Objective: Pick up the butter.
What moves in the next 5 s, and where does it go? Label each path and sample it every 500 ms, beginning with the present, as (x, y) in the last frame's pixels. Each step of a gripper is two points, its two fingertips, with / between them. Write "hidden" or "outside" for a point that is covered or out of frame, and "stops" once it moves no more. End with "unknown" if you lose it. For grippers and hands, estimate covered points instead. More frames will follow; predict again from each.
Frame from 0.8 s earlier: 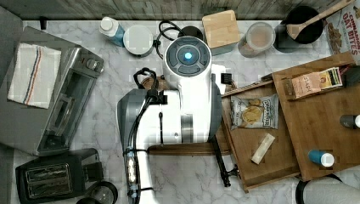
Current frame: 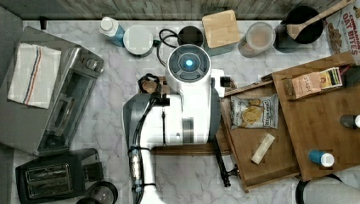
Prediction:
gripper: (189, 99)/(185, 95) (211, 120)/(207, 117) (254, 130)/(242, 121) (285, 145)/(264, 127) (296, 137)/(271, 123) (301, 149)/(279, 134) (291, 158)/(271, 143) (282, 151)/(261, 138) (277, 153)/(258, 140) (270, 152)/(260, 145) (268, 149)/(264, 146)

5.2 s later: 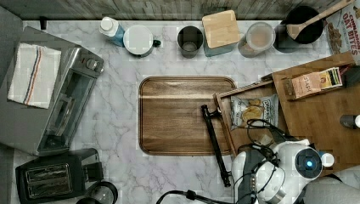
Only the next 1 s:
gripper: (266, 152)/(261, 150) (270, 152)/(265, 150) (275, 158)/(270, 156)

